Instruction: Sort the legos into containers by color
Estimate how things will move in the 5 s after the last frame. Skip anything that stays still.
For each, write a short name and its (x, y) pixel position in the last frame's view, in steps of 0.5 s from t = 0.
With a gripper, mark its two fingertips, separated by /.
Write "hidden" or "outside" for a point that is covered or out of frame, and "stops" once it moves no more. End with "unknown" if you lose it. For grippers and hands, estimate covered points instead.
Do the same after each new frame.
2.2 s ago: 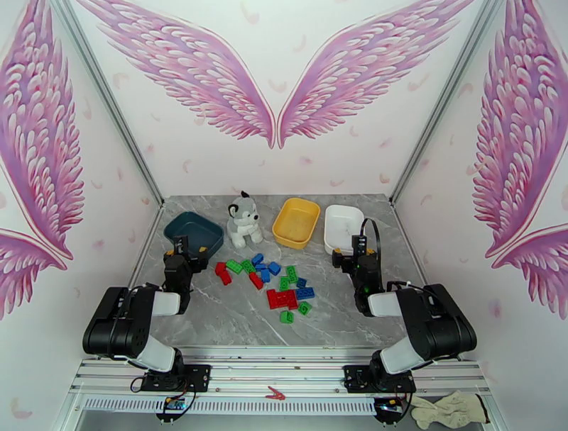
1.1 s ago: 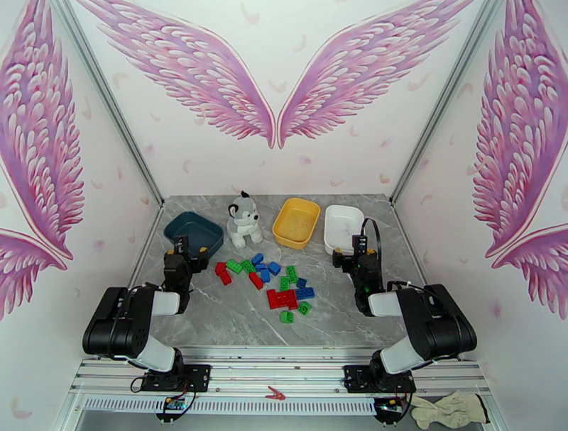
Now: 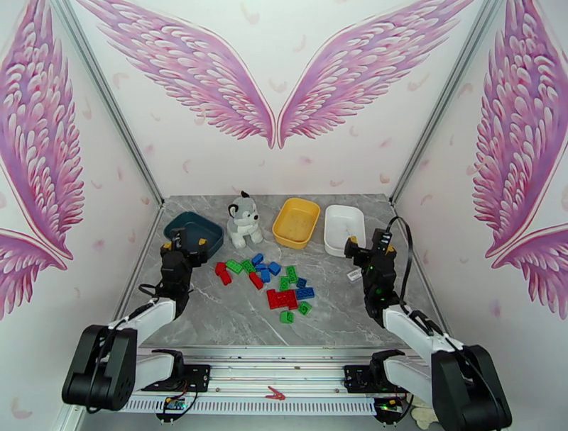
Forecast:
green rectangular lego brick: (291, 274) (291, 274) (291, 274) (291, 274) (291, 274) (291, 274) (292, 275) (293, 273) (321, 247) (341, 231) (336, 239)
left gripper: (166, 245)/(203, 240) (166, 232)/(195, 220) (182, 243)/(209, 232) (230, 260)/(256, 260) (238, 261)/(261, 262) (239, 261)/(262, 262) (241, 263)/(264, 264) (243, 263)/(267, 264) (274, 248)/(299, 252) (293, 251)/(315, 258) (281, 251)/(304, 257)
right gripper: (352, 239)/(391, 248) (353, 232)/(384, 246) (338, 251)/(362, 258) (296, 271)/(309, 265) (284, 270)/(301, 268) (283, 272)/(299, 270) (286, 274)/(298, 273) (288, 272)/(299, 271) (315, 246)/(326, 246) (336, 228)/(346, 230) (330, 227)/(345, 230)

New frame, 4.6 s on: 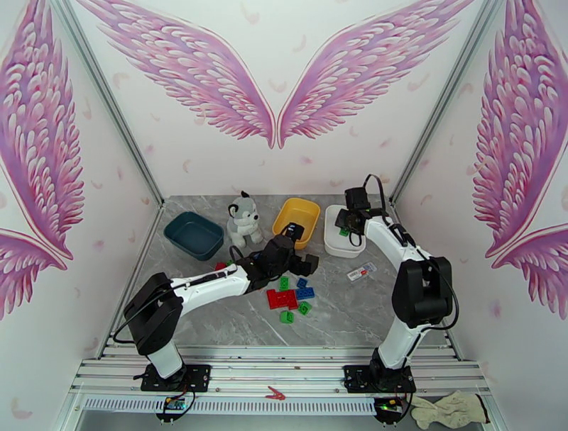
green rectangular lego brick: (344, 229) (334, 242) stops
left gripper: (296, 253)/(317, 260) (277, 251)/(301, 256) (254, 252)/(278, 253) (234, 253)/(258, 251) (232, 252)/(256, 249) (232, 252)/(256, 249) (232, 252)/(256, 249) (232, 252)/(256, 249) (249, 257)/(272, 259) (265, 261)/(286, 267) (254, 259)/(276, 262)
right gripper: (339, 225)/(350, 228) (328, 227)/(344, 231) (307, 278)/(320, 275) (289, 320)/(299, 311) (282, 325)/(294, 315) (281, 322)/(292, 314) (278, 319)/(288, 313) (282, 314)/(293, 309) (309, 278)/(319, 277) (331, 245)/(341, 248) (315, 256)/(327, 257)

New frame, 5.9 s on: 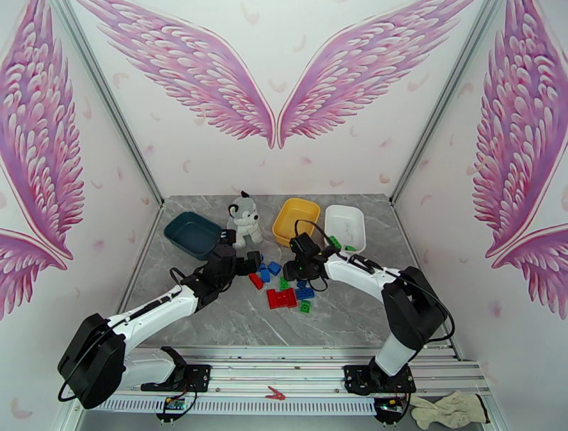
green rectangular lego brick: (284, 284) (284, 284) (284, 284) (296, 274) (317, 259) (336, 243) (348, 233) (351, 229) stops
left gripper: (234, 255)/(258, 254) (233, 254)/(257, 253) (234, 254)/(258, 253) (247, 258)/(270, 260) (272, 263)/(293, 269) (297, 261)/(316, 268) (304, 258)/(322, 266) (272, 266)/(293, 271) (253, 271)/(275, 274) stops
right gripper: (286, 276)/(301, 274) (278, 283)/(294, 281) (278, 284)/(290, 283) (291, 273)/(301, 273) (312, 256)/(322, 258) (328, 238)/(342, 241) (331, 233)/(347, 237) (310, 275)/(324, 273) (300, 303)/(315, 298) (298, 312)/(311, 307) (299, 309)/(310, 305)

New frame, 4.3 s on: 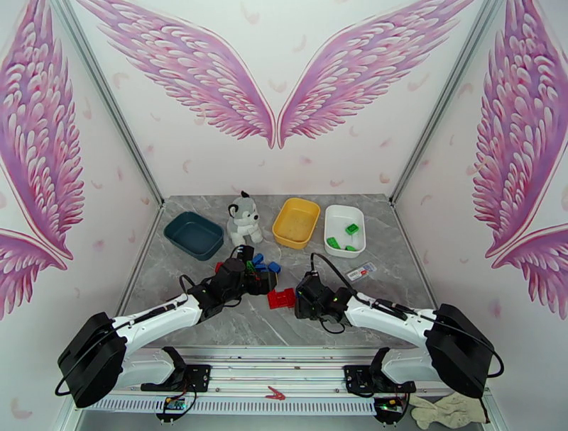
left gripper: (252, 271)/(274, 274) (252, 271)/(274, 274) (263, 270)/(283, 276) (282, 242)/(305, 245) (273, 244)/(296, 248) (234, 251)/(258, 249) (189, 256)/(214, 248) (186, 259)/(206, 250) stops
right gripper: (297, 313)/(312, 308) (298, 311)/(310, 307) (300, 306)/(311, 302) (320, 253)/(331, 254) (330, 233)/(345, 237) (296, 245)/(310, 244) (250, 263)/(263, 255) (232, 271)/(243, 261) (228, 270)/(239, 260) stops

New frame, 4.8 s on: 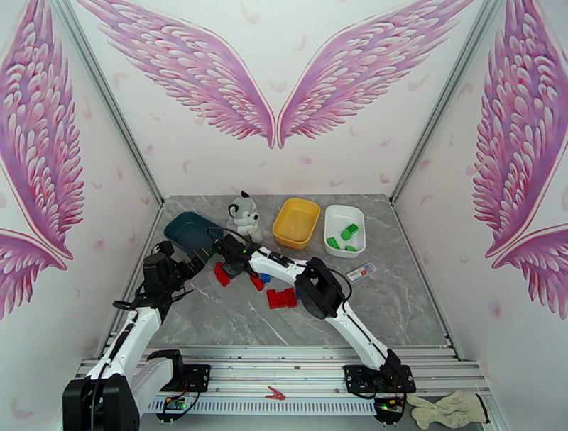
green rectangular lego brick: (233, 268) (235, 270) hidden hidden hidden (341, 242) (345, 243) stops
red lego brick: (257, 282) (259, 286) (261, 290) stops
left gripper: (185, 260)/(204, 249) (184, 260)/(203, 249) (208, 262)/(230, 256) (246, 258)/(270, 258) (283, 251)/(305, 256) (267, 251)/(290, 253) (228, 252)/(252, 248) (195, 252)/(220, 243) (193, 252)/(217, 243) stops
right gripper: (229, 273)/(238, 263) (231, 275)/(240, 266) (269, 264)/(278, 258) (303, 250)/(312, 246) (324, 235)/(336, 236) (316, 241)/(330, 242) (276, 266)/(289, 260) (243, 285)/(256, 275) stops

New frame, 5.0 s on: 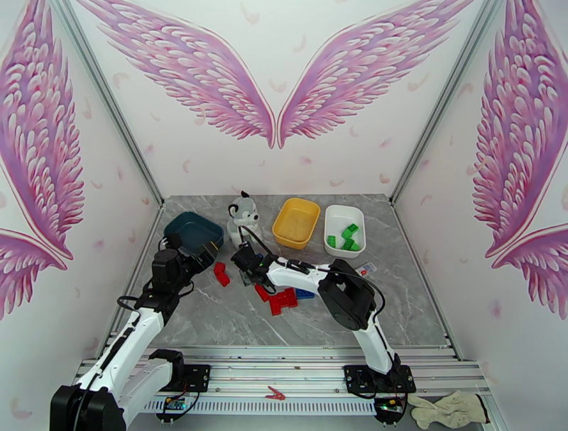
green rectangular lego brick: hidden hidden hidden (248, 279) (276, 266) (303, 252) (329, 244) (340, 242) hidden (340, 242) (340, 242)
left gripper: (189, 251)/(213, 242) (186, 252)/(207, 242) (179, 254)/(200, 243) (178, 254)/(198, 243) (210, 253)/(231, 247) (241, 253)/(264, 252) (259, 258)/(280, 263) (261, 259)/(283, 264) (247, 255)/(269, 258) (228, 256)/(248, 257) (220, 266)/(236, 267)
right gripper: (245, 285)/(257, 274) (246, 286)/(257, 276) (244, 286)/(254, 277) (244, 286)/(253, 276) (271, 268)/(280, 262) (297, 250)/(308, 248) (325, 239)/(335, 240) (333, 231)/(346, 235) (315, 240)/(329, 241) (289, 268)/(304, 264) (274, 279)/(293, 273)

